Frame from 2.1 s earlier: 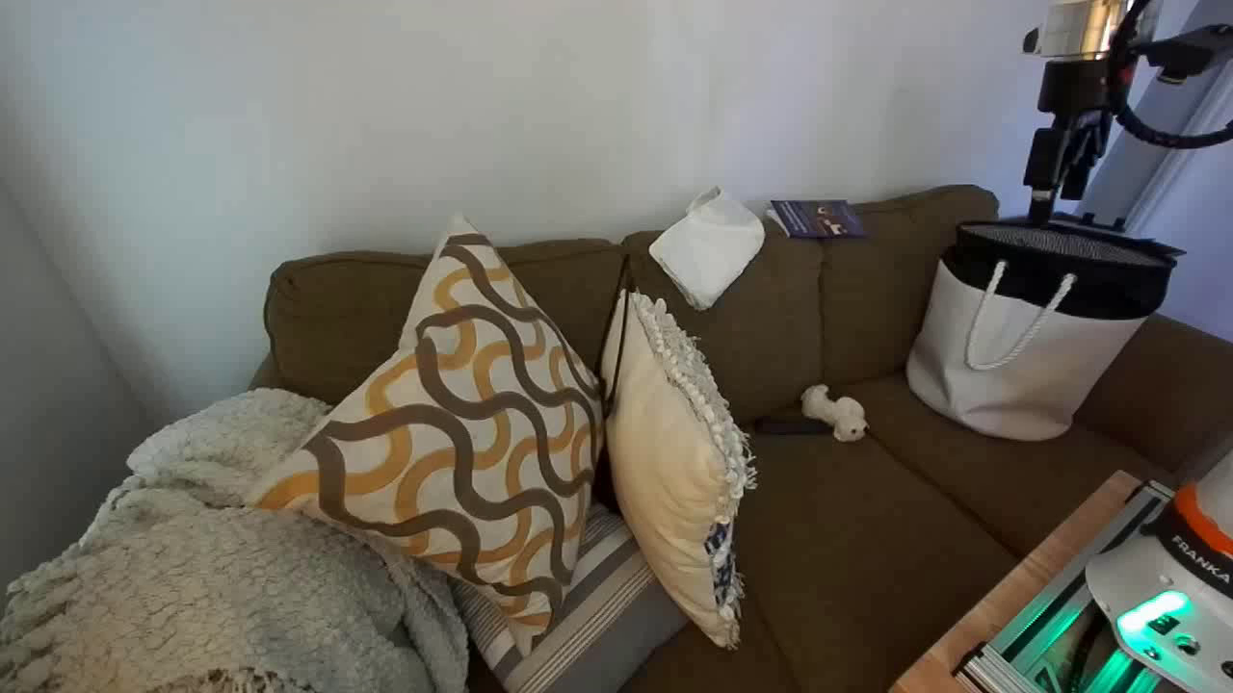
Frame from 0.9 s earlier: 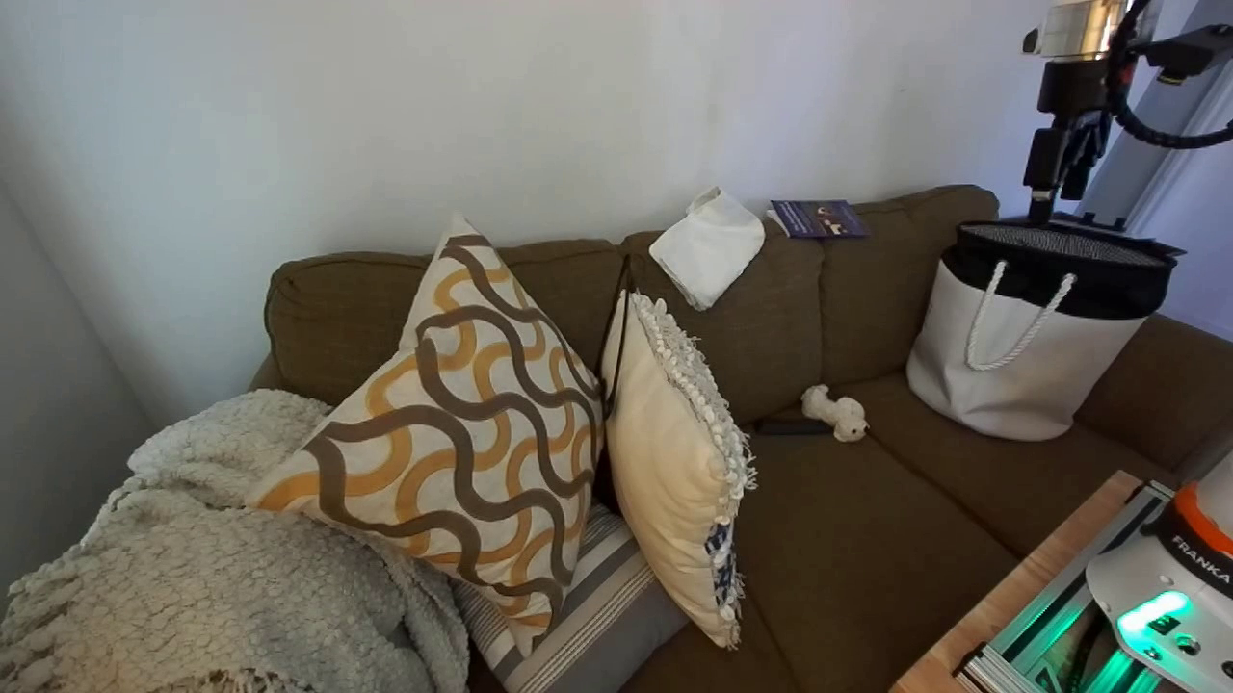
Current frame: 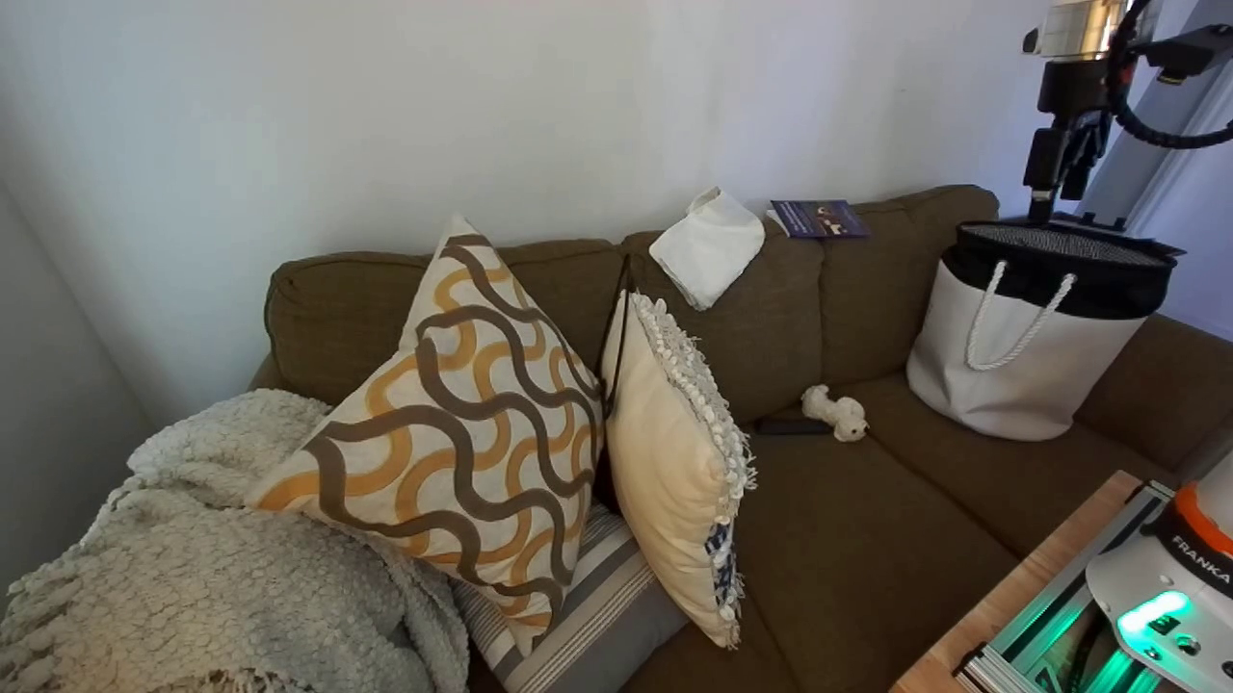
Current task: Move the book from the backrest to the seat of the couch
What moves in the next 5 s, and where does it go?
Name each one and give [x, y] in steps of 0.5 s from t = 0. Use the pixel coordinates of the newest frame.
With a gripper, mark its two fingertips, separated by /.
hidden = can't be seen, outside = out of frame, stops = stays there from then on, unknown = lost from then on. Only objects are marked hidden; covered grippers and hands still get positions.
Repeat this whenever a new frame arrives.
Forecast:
gripper: [1071, 199]/[1042, 219] [1063, 186]/[1035, 210] [1065, 149]/[1043, 184] [1065, 141]/[1042, 175] [1052, 114]/[1041, 156] [1046, 142]/[1051, 179] [1038, 138]/[1043, 175] [1019, 121]/[1013, 163] [990, 158]/[983, 196] [973, 153]/[967, 191] [918, 178]/[915, 214]

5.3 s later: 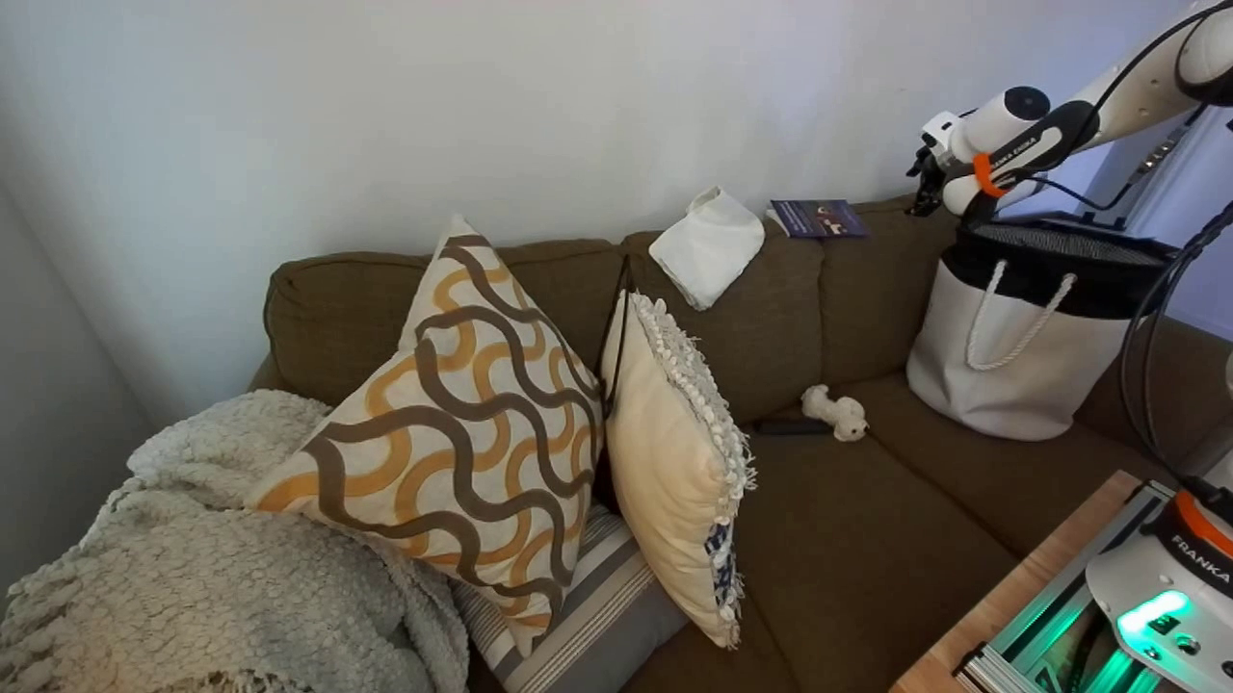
gripper: [909, 177]/[908, 212] [900, 171]/[899, 207] [880, 183]/[879, 217] [864, 198]/[864, 231] [849, 210]/[853, 241] [824, 213]/[831, 245] [824, 216]/[828, 234] [816, 215]/[816, 219] [815, 211]/[815, 215] [802, 215]/[804, 219] [826, 211]/[826, 215]

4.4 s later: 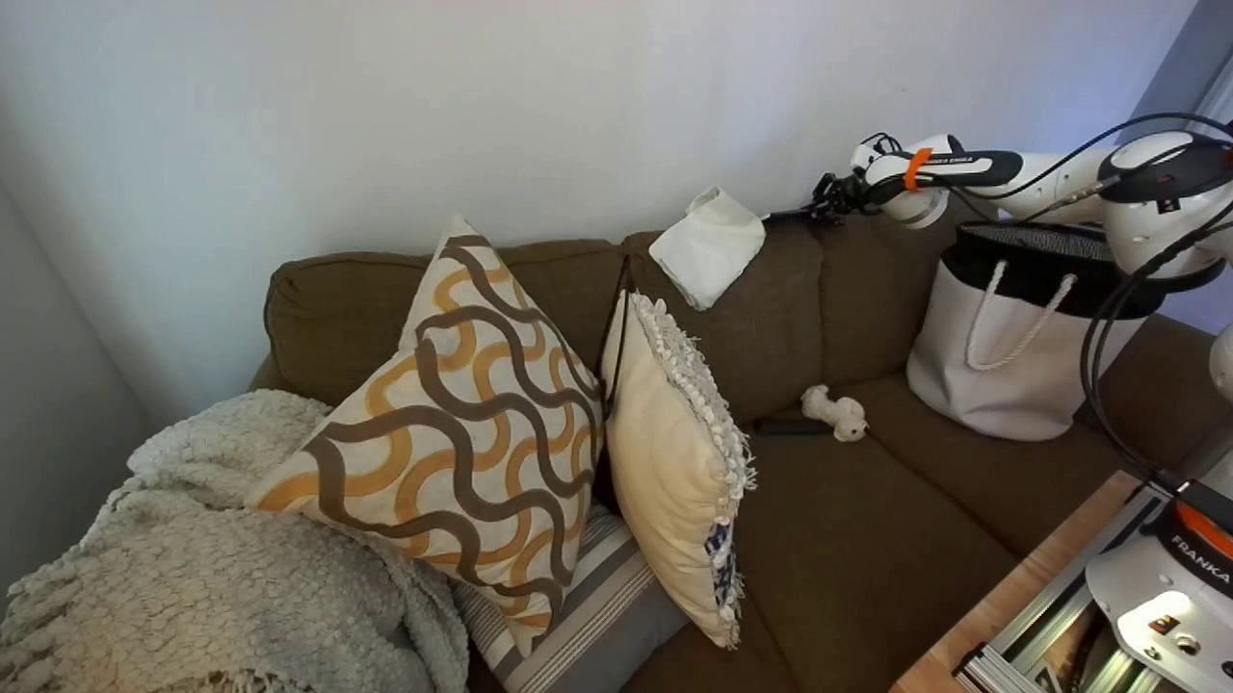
purple book: [803, 214] [816, 214] [831, 219] [840, 226] [834, 236] [833, 269] [840, 329] [842, 374] [825, 385] [797, 392] [794, 393]
gripper: [804, 212]/[805, 216] [819, 211]/[819, 215] [852, 205]/[852, 209] [861, 207]/[860, 211] [860, 208]/[859, 212] [839, 253]/[839, 257] [853, 339]/[855, 343] [863, 352]/[865, 357] [845, 366]/[848, 370] [810, 369]/[813, 373] [805, 371]/[807, 375]

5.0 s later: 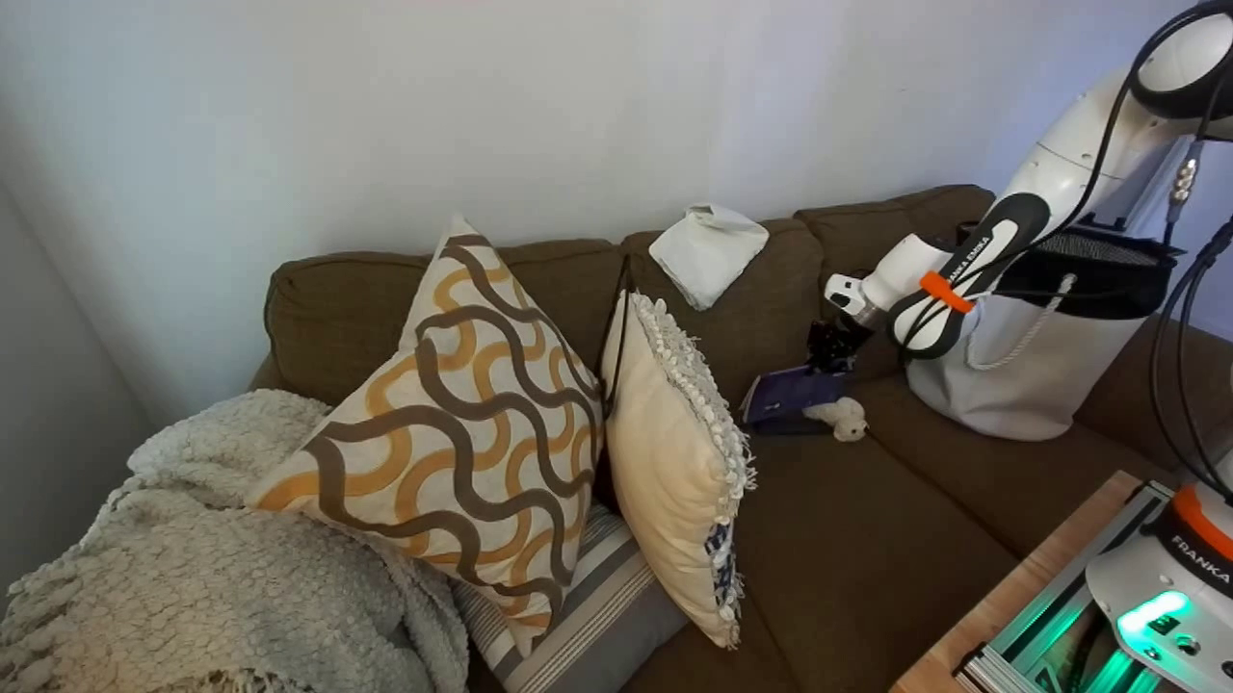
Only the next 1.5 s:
purple book: [794, 393] [773, 425] [770, 467] [775, 478]
gripper: [805, 371]/[807, 375] [772, 407]/[774, 411] [764, 461]/[774, 475] [772, 464]/[802, 495]

